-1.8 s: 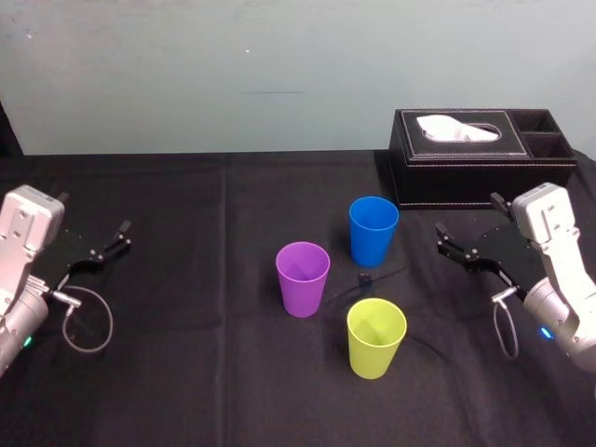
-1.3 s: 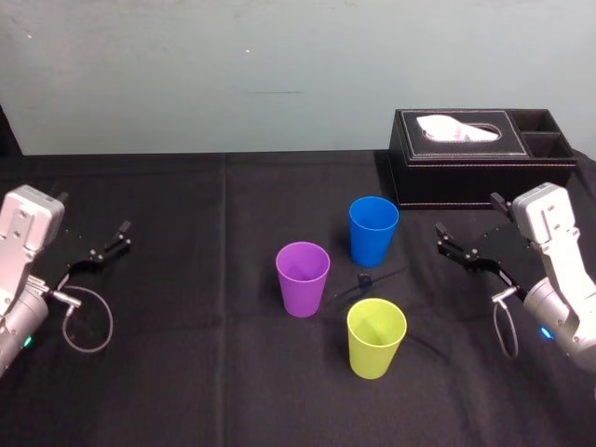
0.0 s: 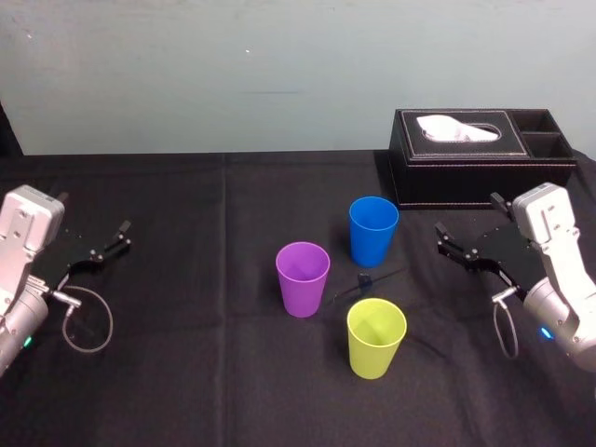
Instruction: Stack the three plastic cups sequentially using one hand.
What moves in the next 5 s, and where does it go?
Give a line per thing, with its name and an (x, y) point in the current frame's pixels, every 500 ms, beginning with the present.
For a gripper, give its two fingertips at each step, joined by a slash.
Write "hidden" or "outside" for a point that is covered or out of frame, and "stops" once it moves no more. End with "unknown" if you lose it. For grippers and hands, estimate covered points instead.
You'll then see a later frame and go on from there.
robot's right gripper: (437, 221)/(488, 195) (442, 220)/(494, 191) (450, 258)/(493, 218) (432, 326)/(465, 275) (401, 362)/(432, 309) (385, 369)/(414, 318) (377, 368)/(406, 319) (367, 362)/(396, 314) (357, 352)/(386, 305) (349, 348)/(379, 301) (352, 342)/(376, 305)

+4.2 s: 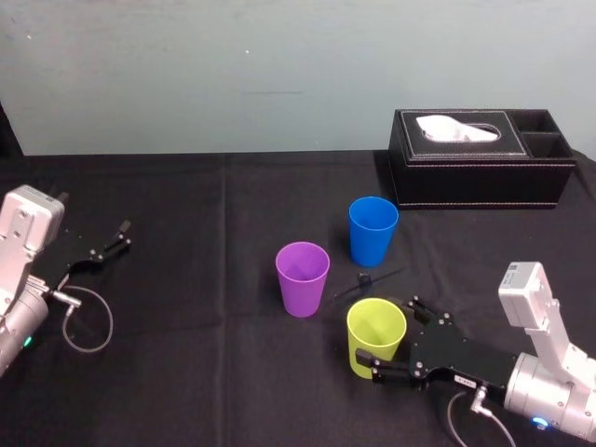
lime green plastic cup: (375, 337) (376, 335) (377, 333) (377, 332) (388, 285) (398, 238) (405, 195) (394, 183) (388, 183) (383, 183) (381, 186)
robot's right gripper: (353, 349)/(383, 302) (350, 348)/(380, 301) (353, 341)/(376, 306) (355, 337)/(378, 302) (376, 298)/(403, 265) (390, 233)/(421, 204) (380, 191)/(413, 165) (370, 179)/(402, 155) (365, 179)/(397, 155) (359, 179)/(391, 156) (358, 182)/(389, 159)

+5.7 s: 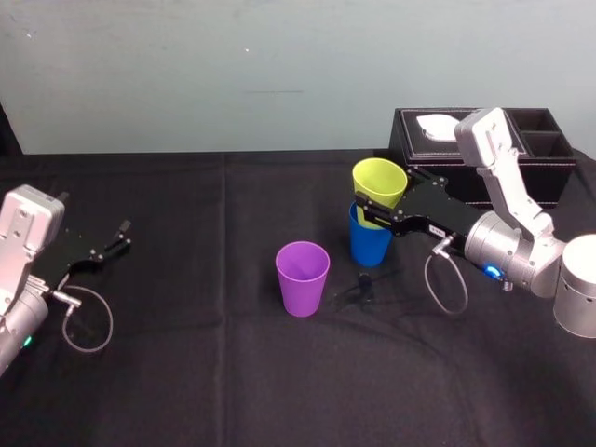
lime green plastic cup: (378, 194) (375, 215) (373, 224) stops
robot's right gripper: (355, 192)/(386, 169) (351, 195)/(392, 165) (351, 194)/(392, 163) (358, 212)/(397, 177) (349, 268)/(385, 229) (333, 297)/(367, 257) (319, 304)/(353, 265) (308, 300)/(340, 262) (296, 296)/(328, 258) (285, 292)/(316, 254) (284, 291)/(312, 257)

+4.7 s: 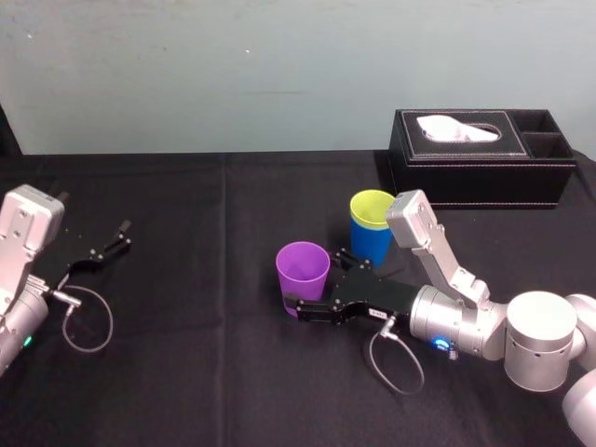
purple plastic cup: (303, 278) (302, 278) (301, 278) (308, 265) (329, 232) (359, 196) (375, 179) (381, 174) (384, 174) (383, 179) (381, 186)
robot's right gripper: (282, 294)/(313, 256) (286, 288)/(310, 259) (287, 287)/(309, 259) (289, 279)/(312, 252) (312, 242)/(339, 216) (344, 200)/(373, 176) (363, 178)/(392, 157) (367, 173)/(396, 154) (367, 177)/(396, 158) (365, 182)/(394, 163) (363, 190)/(391, 171)

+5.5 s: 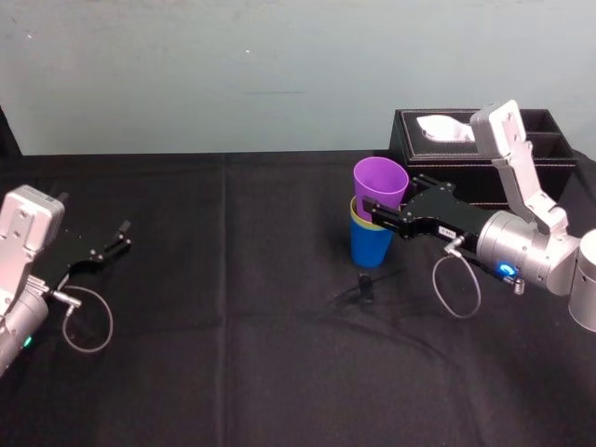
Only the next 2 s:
purple plastic cup: (379, 193) (376, 212) (374, 218) stops
robot's right gripper: (363, 196)/(391, 177) (360, 199)/(395, 175) (358, 200)/(397, 173) (368, 197)/(408, 170) (419, 197)/(462, 173)

